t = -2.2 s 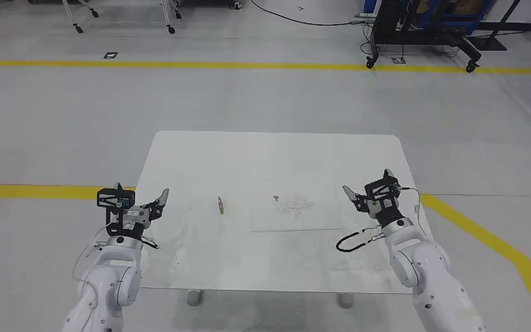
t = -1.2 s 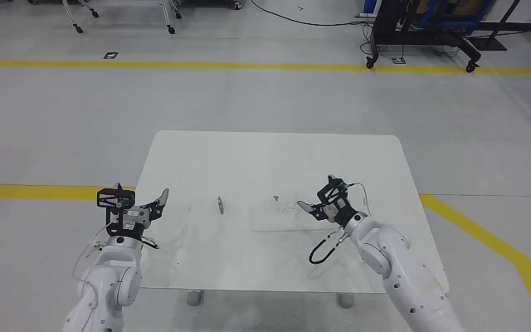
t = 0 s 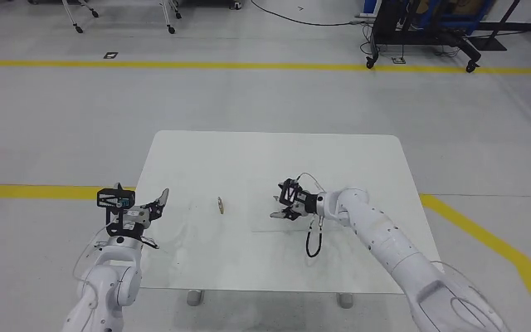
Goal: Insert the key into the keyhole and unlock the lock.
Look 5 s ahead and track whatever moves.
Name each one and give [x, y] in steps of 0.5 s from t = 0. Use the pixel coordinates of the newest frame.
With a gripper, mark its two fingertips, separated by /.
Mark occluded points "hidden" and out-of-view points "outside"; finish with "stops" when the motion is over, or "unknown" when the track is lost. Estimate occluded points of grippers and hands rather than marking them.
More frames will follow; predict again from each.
small metal key: [276, 198] [276, 198] hidden hidden hidden hidden hidden hidden hidden hidden [295, 176]
robot's left gripper: [120, 185]/[173, 191] [120, 185]/[173, 191] [120, 185]/[173, 191] [120, 185]/[173, 191] [120, 185]/[173, 191] [189, 170]/[233, 198] [226, 170]/[255, 205] [231, 172]/[255, 205] [233, 174]/[257, 207] [237, 172]/[261, 205] [198, 138]/[238, 165]
robot's right gripper: [271, 219]/[281, 185] [270, 209]/[277, 189] [272, 197]/[272, 197] [272, 191]/[272, 190] [273, 189]/[273, 189] [273, 189]/[273, 189] [273, 189]/[273, 189] [273, 189]/[273, 189] [274, 188]/[274, 188] [278, 185]/[279, 185] [290, 175]/[290, 174]

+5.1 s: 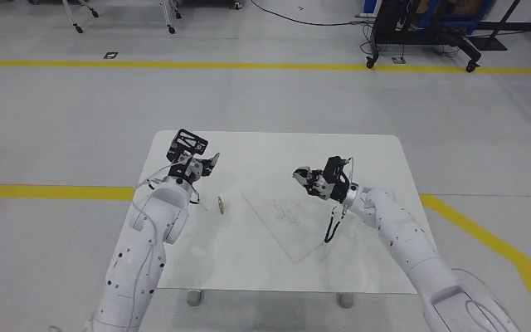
small metal key: [295, 176] [293, 175] [298, 160] [299, 157] [299, 157] [287, 165] [272, 174] [268, 176] stops
robot's left gripper: [178, 135]/[224, 158] [178, 135]/[224, 158] [178, 135]/[224, 158] [208, 146]/[245, 158] [247, 164]/[239, 152] [251, 171]/[247, 170] [258, 178]/[259, 180] [264, 180]/[267, 181] [264, 179]/[266, 180] stops
robot's right gripper: [292, 173]/[292, 173] [291, 174]/[291, 173] [300, 153]/[300, 153] [301, 152]/[301, 152] [301, 152]/[301, 152] [286, 160]/[286, 160] [271, 169]/[271, 169] [267, 170]/[267, 170] stops

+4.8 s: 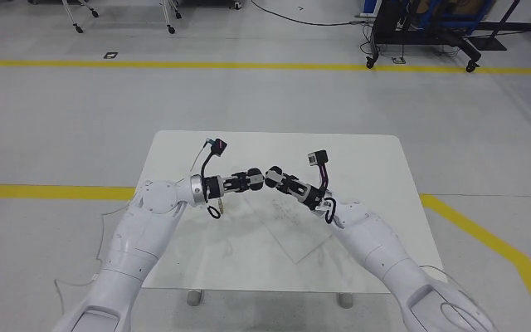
small metal key: [265, 177] [265, 176] [265, 175] [265, 176] [264, 176] [264, 177] [264, 177] [263, 179] [265, 193] [266, 197] [266, 198]
robot's left gripper: [265, 177]/[265, 177] [264, 176]/[264, 176] [263, 176]/[264, 176] [262, 176]/[263, 176] [261, 175]/[264, 175] [263, 176]/[265, 176] [265, 177]/[265, 177] [262, 175]/[262, 175] [262, 192]/[262, 192] [263, 197]/[263, 197] [264, 197]/[264, 197]
robot's right gripper: [266, 172]/[266, 172] [266, 171]/[266, 171] [266, 170]/[266, 170] [267, 169]/[267, 170] [266, 171]/[265, 171] [265, 172]/[265, 172] [264, 173]/[264, 173] [271, 167]/[266, 170] [277, 185]/[275, 183] [269, 196]/[267, 195] [265, 199]/[265, 199]

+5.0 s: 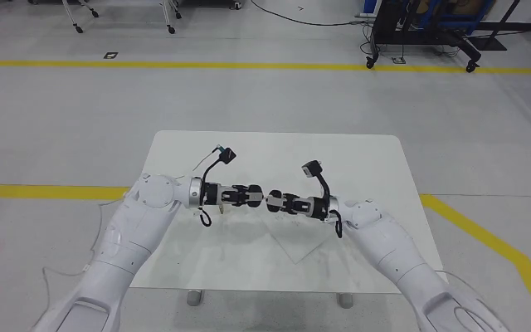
small metal key: [266, 198] [267, 195] [269, 193] [271, 192] [271, 192] [271, 192] [271, 192] [271, 192] [271, 191] [271, 185] [270, 182]
brass padlock: [221, 206] [221, 206] [221, 206] [221, 206] [221, 206] [221, 206] [220, 206] [222, 205] [227, 204] [242, 192] [251, 186]
robot's left gripper: [264, 197]/[264, 197] [256, 188]/[261, 191] [227, 178]/[257, 197] [193, 190]/[233, 206] [218, 199]/[220, 200] [217, 200]/[218, 200] [214, 203]/[215, 203] [219, 203]/[219, 203] [226, 197]/[226, 197] [241, 177]/[241, 177] [257, 185]/[257, 184]
robot's right gripper: [265, 199]/[265, 199] [269, 196]/[269, 196] [273, 192]/[273, 192] [273, 192]/[273, 192] [273, 192]/[273, 192] [273, 192]/[273, 192] [273, 192]/[273, 192] [273, 192]/[273, 192] [273, 192]/[273, 192] [272, 192]/[272, 192] [270, 179]/[270, 179]

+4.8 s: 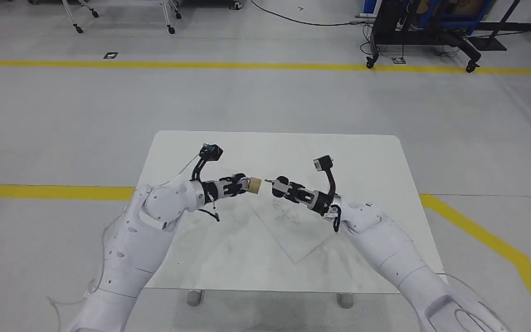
small metal key: [270, 182] [269, 182] [267, 183] [265, 181] [265, 176] [264, 172] [261, 174] [256, 178] stops
brass padlock: [251, 185] [251, 188] [251, 191] [251, 190] [249, 183] [247, 176] [243, 171] stops
robot's left gripper: [249, 182]/[250, 182] [261, 192]/[262, 192] [258, 186]/[258, 186] [257, 183]/[257, 182] [256, 173]/[256, 172] [254, 171]/[254, 171] [251, 168]/[251, 168] [244, 162]/[244, 162] stops
robot's right gripper: [272, 183]/[272, 183] [274, 176]/[274, 176] [266, 186]/[266, 186] [265, 183]/[265, 183] [270, 180]/[270, 180] [266, 171]/[266, 171] [264, 167]/[264, 167] [254, 181]/[255, 181] stops

